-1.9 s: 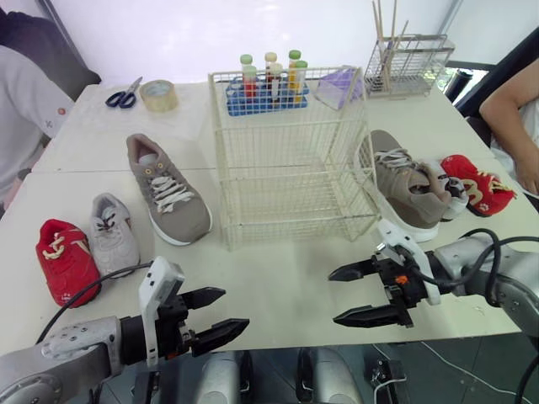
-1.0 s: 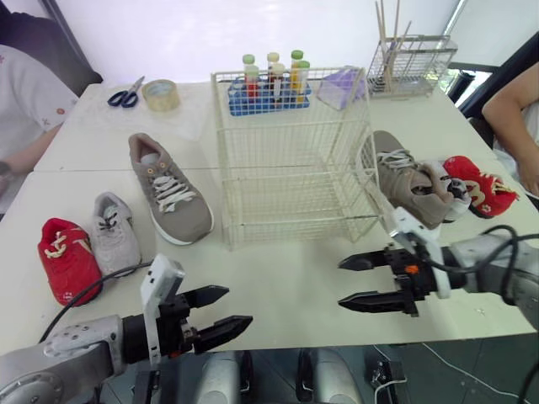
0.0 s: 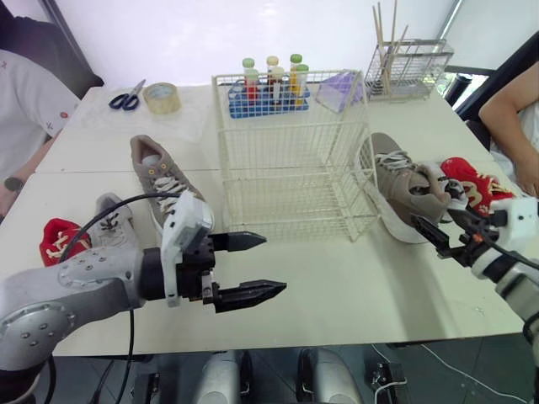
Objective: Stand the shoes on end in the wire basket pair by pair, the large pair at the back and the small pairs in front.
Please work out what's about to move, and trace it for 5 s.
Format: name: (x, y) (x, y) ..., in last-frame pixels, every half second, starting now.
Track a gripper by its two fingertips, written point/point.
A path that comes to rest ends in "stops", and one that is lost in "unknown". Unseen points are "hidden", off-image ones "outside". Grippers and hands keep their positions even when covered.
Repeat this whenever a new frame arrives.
large grey sneaker: (403, 188) (401, 187) (406, 157) (431, 53) (364, 116) (297, 179) (260, 205) (267, 176) (275, 147) (282, 130) (290, 116)
large grey sneaker: (171, 194) (169, 194) (166, 195) (160, 196) (158, 195) (156, 195) (157, 194) (161, 192) (165, 190) stops
white wire basket: (295, 161) (293, 161) (289, 160) (284, 158) (282, 157) (281, 156) (281, 156) (286, 158) (290, 159) stops
small white shoe: (439, 192) (437, 192) (433, 189) (430, 184) (429, 184) (428, 183) (429, 183) (432, 185) (435, 187) stops
small white shoe: (116, 236) (115, 237) (111, 239) (106, 242) (103, 243) (100, 244) (101, 243) (106, 239) (111, 235) stops
small red shoe: (71, 261) (69, 262) (65, 265) (60, 270) (58, 272) (55, 273) (55, 272) (59, 268) (63, 263) stops
left gripper: (267, 240)/(287, 285) (267, 239)/(288, 281) (261, 238)/(281, 280) (246, 227)/(261, 264) (225, 211)/(226, 246) (204, 196)/(190, 227) (199, 190)/(182, 214) (217, 197)/(215, 208) (236, 205)/(247, 202) (245, 195)/(258, 191) (251, 181)/(265, 179)
right gripper: (447, 210)/(411, 215) (435, 194)/(406, 203) (435, 165)/(424, 170) (472, 58)/(463, 65) (423, 88)/(422, 101) (375, 117)/(380, 137) (357, 123)/(364, 147) (385, 93)/(387, 117) (413, 63)/(410, 87) (388, 76)/(382, 93) (349, 100)/(341, 108)

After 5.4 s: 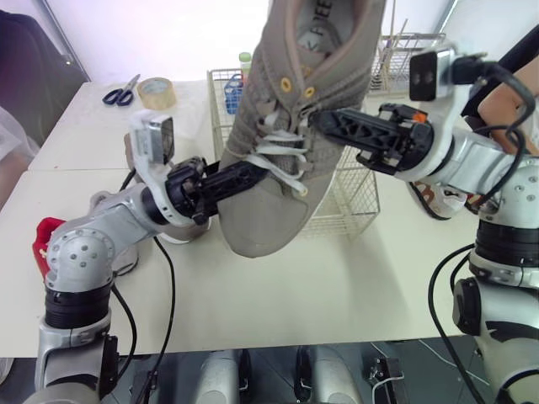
large grey sneaker: (296, 105) (324, 53) (352, 0) (324, 32) (319, 66) (316, 85) (308, 97) (301, 108) (302, 108) (303, 106) (298, 102)
white wire basket: (292, 159) (286, 158) (280, 157) (282, 157) (286, 158) stops
small white shoe: (437, 189) (431, 186) (425, 183) stops
small white shoe: (113, 234) (108, 238) stops
small red shoe: (65, 261) (60, 267) stops
left gripper: (255, 170)/(269, 169) (235, 172)/(252, 183) (214, 173)/(234, 196) (211, 181)/(233, 204) (213, 182)/(235, 203) (219, 182)/(240, 202) (214, 176)/(236, 196) (198, 169)/(221, 189) (193, 164)/(217, 183) (212, 162)/(236, 180) (221, 163)/(244, 181)
right gripper: (318, 120)/(309, 120) (351, 60)/(342, 60) (383, 0)/(376, 0) (349, 20)/(338, 34) (339, 62)/(323, 78) (344, 74)/(327, 96) (378, 51)/(358, 83) (398, 58)/(375, 92) (373, 99)/(345, 119) (369, 93)/(336, 102) (349, 88)/(338, 94)

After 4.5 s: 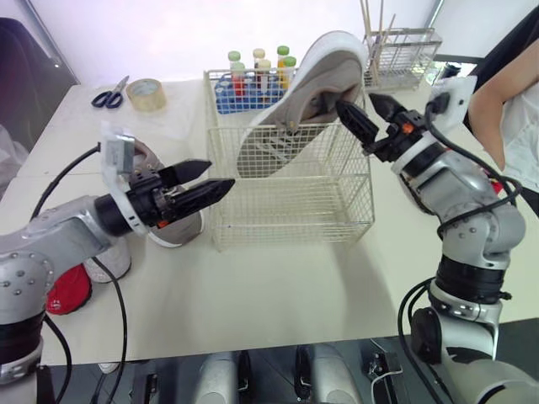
large grey sneaker: (303, 106) (298, 102) (310, 90) (321, 78) (329, 72) (323, 88) (323, 89) (323, 89) (322, 92) (320, 96) (320, 98)
left gripper: (212, 162)/(236, 180) (221, 163)/(244, 181) (224, 163)/(247, 185) (226, 163)/(249, 188) (228, 162)/(251, 191) (228, 160)/(254, 189) (225, 161)/(250, 188) (219, 164)/(243, 191) (211, 165)/(235, 192) (203, 166)/(227, 192) (159, 157)/(182, 175)
right gripper: (369, 93)/(336, 102) (349, 88)/(338, 94) (356, 69)/(346, 76) (364, 49)/(354, 57) (369, 40)/(358, 48) (366, 67)/(343, 80) (383, 55)/(346, 86) (384, 126)/(357, 148) (377, 177)/(357, 192) (370, 191)/(352, 208) (400, 187)/(382, 209)

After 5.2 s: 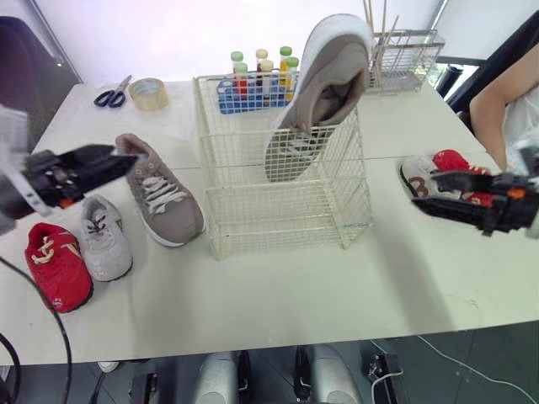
large grey sneaker: (320, 98) (320, 97) (320, 97) (325, 98) (339, 98) (328, 97) (328, 97) (329, 98) (329, 99) (330, 100) (335, 103)
large grey sneaker: (161, 191) (158, 191) (159, 190) (157, 180) (93, 0) (265, 25) (253, 47) (247, 62) (245, 73) (243, 85) (247, 91)
white wire basket: (282, 163) (282, 163) (282, 163) (286, 162) (298, 163) (288, 162) (290, 162) (291, 162) (291, 163) (291, 163) (296, 165)
small white shoe: (430, 184) (430, 184) (430, 184) (434, 186) (440, 192) (435, 188) (436, 188) (436, 189) (436, 189) (436, 189) (440, 192)
small white shoe: (106, 239) (102, 242) (105, 239) (113, 233) (118, 229) (111, 233) (115, 231) (116, 230) (115, 230) (115, 230) (120, 228)
small red shoe: (59, 268) (55, 270) (57, 268) (61, 263) (67, 258) (57, 264) (61, 261) (63, 260) (63, 260) (63, 260) (69, 256)
left gripper: (118, 148)/(140, 157) (126, 187)/(137, 184) (150, 190)/(162, 188) (148, 187)/(155, 180) outside (240, 4)/(240, 0) (230, 22)/(238, 34) (213, 46)/(230, 64) (192, 74)/(219, 92) (171, 102)/(207, 121) (223, 178)/(256, 207)
right gripper: (430, 176)/(411, 200) (341, 108)/(360, 179) (290, 165)/(312, 229) (307, 164)/(324, 230) (388, 99)/(376, 154) (417, 97)/(397, 148) (405, 154)/(387, 190) (394, 177)/(378, 206) (383, 177)/(369, 204) (372, 177)/(361, 202) (459, 146)/(436, 159)

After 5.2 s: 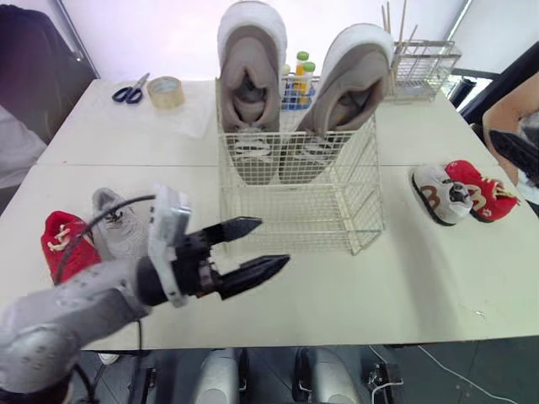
large grey sneaker: (338, 104) (327, 106) (323, 106) (319, 104) (315, 101) (315, 100) (316, 100) (321, 100) (327, 100) stops
large grey sneaker: (251, 93) (240, 98) (235, 99) (229, 97) (223, 95) (220, 95) (221, 94) (227, 92) (234, 92) stops
white wire basket: (299, 166) (291, 166) (288, 166) (285, 165) (282, 165) (280, 165) (280, 164) (285, 163) (290, 163) stops
small white shoe: (442, 194) (436, 191) (433, 190) (398, 130) (354, 55) (312, 128) (291, 186) (279, 192) (271, 143) (271, 99) (280, 102)
small white shoe: (124, 226) (122, 233) (120, 236) (115, 237) (110, 239) (109, 239) (109, 239) (111, 236) (115, 233) stops
small red shoe: (73, 252) (73, 262) (70, 266) (66, 269) (60, 271) (58, 272) (57, 271) (59, 268) (63, 263) stops
left gripper: (263, 221)/(291, 257) (281, 237)/(312, 277) (274, 240)/(305, 280) (241, 224)/(268, 260) (203, 204)/(225, 234) (164, 174)/(169, 201) (204, 184)/(211, 214) (237, 198)/(248, 220) (237, 178)/(246, 182) (246, 149)/(255, 149) (253, 153)/(263, 153)
right gripper: (520, 126)/(489, 131) (488, 203)/(449, 205) (456, 191)/(421, 199) (409, 139)/(383, 155) (358, 82)/(341, 106) (334, 94)/(346, 135) (293, 146)/(327, 171) (306, 133)/(333, 164) (360, 79)/(374, 114) (335, 96)/(357, 82) (320, 96)/(319, 74)

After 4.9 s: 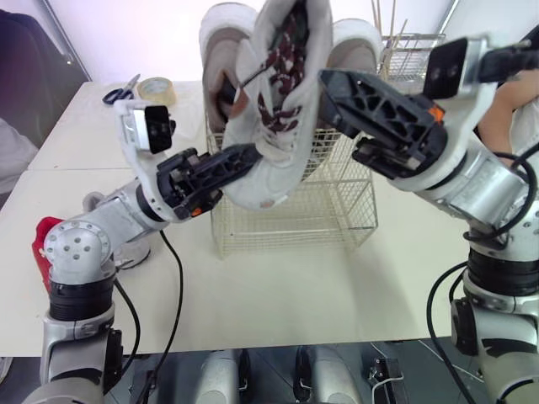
large grey sneaker: (328, 101) (328, 101) (326, 100) (325, 100) (323, 99) (321, 99) (321, 98) (316, 98) (312, 99) (319, 99) (318, 99)
large grey sneaker: (235, 92) (235, 92) (232, 92) (231, 92) (227, 92) (226, 92) (226, 92) (220, 93) (215, 94) (223, 93) (221, 93)
white wire basket: (291, 162) (291, 162) (289, 162) (287, 163) (284, 163) (283, 163) (283, 163) (279, 164) (275, 165) (281, 164) (280, 164)
small white shoe: (278, 99) (287, 111) (305, 109) (356, 101) (347, 128) (329, 153) (333, 159) (328, 160) (324, 160) (331, 161) (329, 161)
small white shoe: (116, 231) (116, 231) (115, 233) (112, 234) (110, 236) (109, 236) (109, 236) (105, 239) stops
small red shoe: (65, 262) (65, 262) (63, 263) (61, 265) (59, 267) (58, 268) (57, 267) (54, 271) (50, 275) (54, 271) (53, 270)
left gripper: (252, 151)/(262, 151) (257, 160)/(267, 161) (250, 167)/(261, 188) (221, 191)/(232, 226) (225, 202)/(241, 236) (235, 209)/(260, 239) (235, 213)/(260, 243) (174, 186)/(199, 203) (88, 179)/(107, 176) (90, 228)/(98, 221) (88, 233)/(93, 227)
right gripper: (321, 97)/(321, 72) (315, 95)/(312, 82) (323, 91)/(318, 86) (377, 87)/(369, 89) (366, 106)/(359, 120) (345, 118)/(341, 143) (359, 119)/(355, 147) (360, 128)/(357, 155) outside (311, 178)/(356, 243) (329, 195)/(374, 258)

